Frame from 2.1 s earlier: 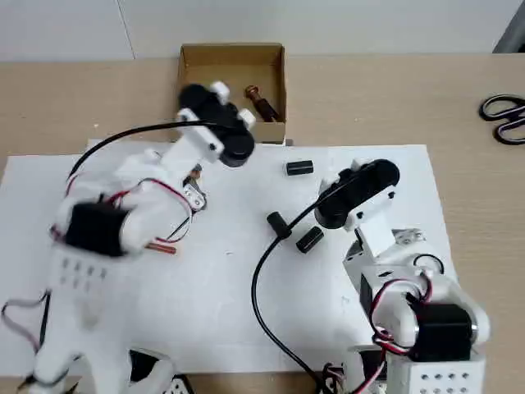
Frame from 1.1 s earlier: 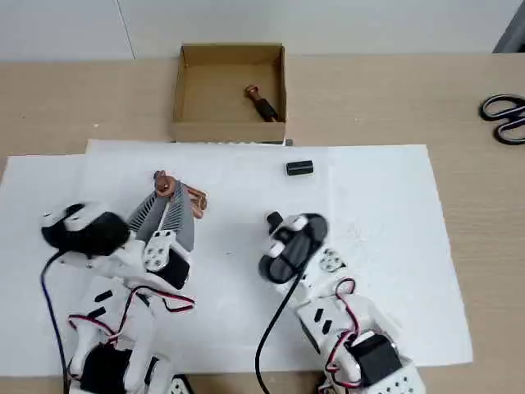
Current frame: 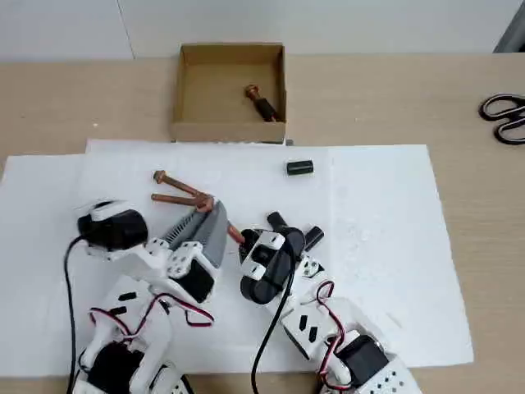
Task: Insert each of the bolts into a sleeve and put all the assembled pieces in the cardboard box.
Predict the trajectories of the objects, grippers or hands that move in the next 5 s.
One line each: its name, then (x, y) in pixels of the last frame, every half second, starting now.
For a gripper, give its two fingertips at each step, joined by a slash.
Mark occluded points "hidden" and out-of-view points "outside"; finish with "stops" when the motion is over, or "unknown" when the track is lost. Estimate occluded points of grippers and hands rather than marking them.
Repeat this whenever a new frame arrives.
copper bolt: (222, 220) (226, 231) (222, 225) (219, 222) (219, 222) (223, 224) (228, 233) (232, 243) (236, 249) (238, 250) (241, 251)
black sleeve: (249, 242) (242, 249) (239, 251) (237, 254) (237, 253) (238, 253) (240, 252) stops
left gripper: (200, 208)/(219, 201) (209, 210)/(226, 207) (205, 206)/(223, 201) (201, 203)/(220, 198) (201, 202)/(220, 197) (207, 205)/(224, 202) (213, 217)/(231, 214) (220, 230)/(238, 229) (224, 237)/(244, 237) (227, 239)/(248, 242) (223, 235)/(245, 240)
right gripper: (242, 248)/(257, 237) (235, 252)/(249, 240) (232, 255)/(247, 243) (229, 257)/(245, 245) (229, 256)/(245, 244) (230, 256)/(246, 244) (232, 255)/(247, 244) (234, 254)/(249, 243) stops

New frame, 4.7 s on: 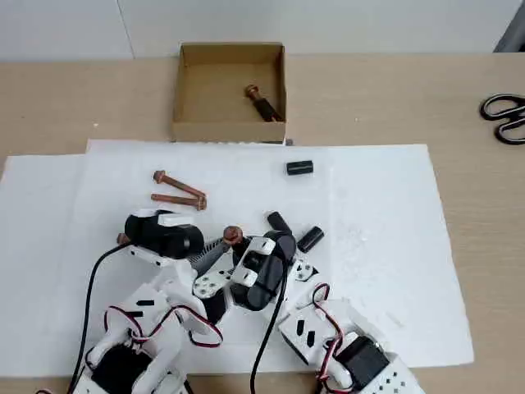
copper bolt: (239, 250) (242, 252) (251, 250) (291, 213) (321, 158) (315, 108) (302, 83) hidden hidden hidden (272, 94)
black sleeve: (242, 250) (245, 252) (252, 249) (291, 215) (321, 161) (315, 111) (302, 85) hidden hidden hidden (272, 91)
copper bolt with black sleeve: (263, 106) (263, 106) (263, 106) (263, 106) (263, 106) (263, 106) (263, 107) (263, 108) (250, 113) stops
left gripper: (227, 240)/(249, 245) (218, 230)/(242, 235) (203, 219)/(225, 224) (158, 205)/(167, 205) (155, 210)/(164, 210) (154, 211)/(162, 211) (153, 210)/(161, 211) stops
right gripper: (235, 254)/(250, 242) (237, 255)/(252, 243) (244, 252)/(259, 240) (284, 220)/(299, 211) (311, 165)/(329, 158) (306, 115)/(323, 109) (285, 89)/(301, 83) (266, 86)/(281, 82) (260, 90)/(281, 86) (265, 100)/(288, 95) (262, 115)/(285, 109)

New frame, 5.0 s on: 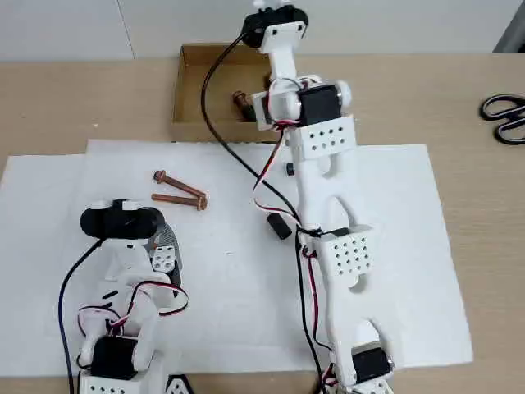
black sleeve: (279, 225) (279, 225) (279, 225) (279, 225) (279, 225) (278, 225) (280, 223) (281, 221) (293, 223) (345, 240) (386, 254)
left gripper: (149, 209)/(157, 210) (149, 209)/(157, 210) (149, 209)/(157, 210) (149, 209)/(157, 210) (149, 209)/(157, 210) (149, 209)/(158, 210) (147, 209)/(158, 211) (144, 209)/(158, 211) (143, 205)/(161, 208) (147, 185)/(172, 192) (153, 171)/(181, 184)
right gripper: (262, 112)/(285, 107) (257, 154)/(281, 146) (264, 205)/(287, 196) (264, 223)/(287, 211) (266, 228)/(287, 217) (269, 228)/(284, 219) (271, 226)/(286, 217) (273, 223)/(288, 215) (285, 224)/(300, 217) (336, 238)/(352, 236) (377, 248)/(394, 250)

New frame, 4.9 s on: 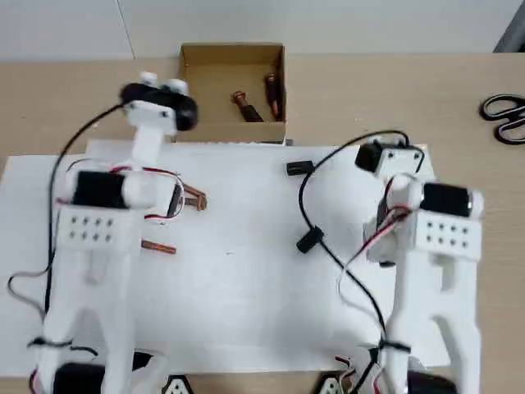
copper bolt: (180, 200) (180, 200) (180, 200) (180, 200) (180, 201) (180, 204) (180, 205) hidden (194, 131) (180, 165) (180, 208)
black sleeve: (386, 254) hidden hidden hidden hidden hidden hidden hidden hidden hidden (308, 249)
left gripper: (150, 168)/(180, 179) (162, 181)/(182, 204) (174, 187)/(177, 217) (182, 188)/(182, 215) (181, 189)/(181, 213) (184, 197)/(184, 212) (187, 200)/(186, 210) (192, 172)/(195, 183) (201, 121)/(211, 135) (170, 149)/(191, 154) (158, 193)/(182, 186)
right gripper: (377, 249)/(394, 250) (377, 247)/(394, 250) (385, 255)/(401, 258) (394, 259)/(410, 264) (393, 259)/(409, 264) (388, 258)/(405, 262) (382, 256)/(399, 258) (374, 244)/(390, 243) (366, 226)/(381, 220) (377, 227)/(393, 221) (299, 250)/(317, 240)

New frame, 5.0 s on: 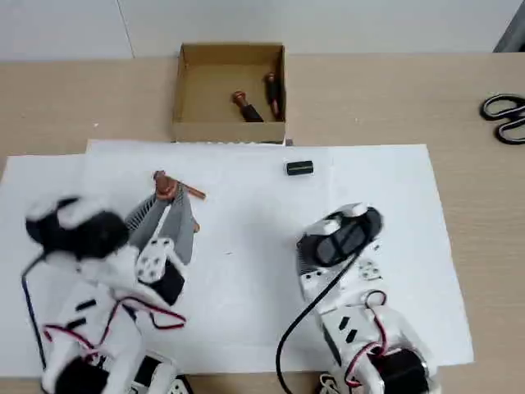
copper bolt: (180, 208) (194, 206) (226, 227) (228, 229) (229, 230) (232, 237) (238, 248) (244, 258) (253, 253) (289, 225) (296, 188)
black sleeve: (308, 249) (260, 249) (251, 249) (243, 256) (243, 256) (245, 254) (244, 257) (244, 258) (253, 253) (289, 226) (296, 189)
left gripper: (158, 193)/(182, 186) (167, 196)/(191, 187) (203, 213)/(226, 208) (205, 214)/(228, 208) (207, 215)/(230, 210) (212, 221)/(235, 220) (222, 233)/(245, 237) (225, 233)/(254, 251) (195, 217)/(233, 231) (140, 208)/(149, 208) (132, 216)/(141, 216)
right gripper: (299, 250)/(317, 240) (251, 254)/(267, 243) (240, 254)/(258, 240) (233, 262)/(250, 248) (233, 262)/(250, 247) (234, 260)/(252, 244) (234, 262)/(251, 246) (234, 263)/(251, 247) (244, 258)/(261, 243) (281, 230)/(297, 220) (288, 192)/(304, 183)

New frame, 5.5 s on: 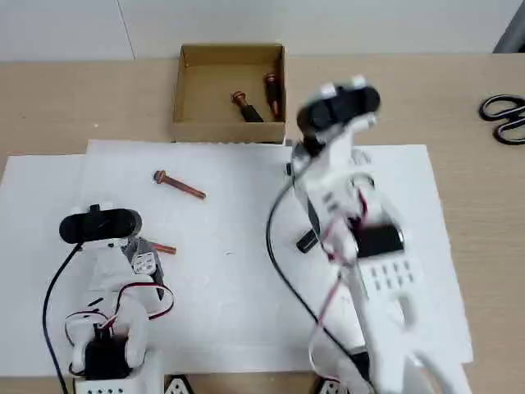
copper bolt: (304, 150) (281, 119) (259, 88) (258, 88) (259, 93) stops
black sleeve: (304, 151) (281, 119) (259, 86) (257, 87) stops
right gripper: (295, 154)/(312, 147) (274, 122)/(290, 116) (252, 91)/(268, 85) (249, 90)/(269, 84) (262, 103)/(284, 97) (262, 124)/(285, 118) (272, 168)/(294, 161) (287, 193)/(311, 185) (288, 182)/(312, 175) (286, 177)/(313, 170) (284, 173)/(313, 166)

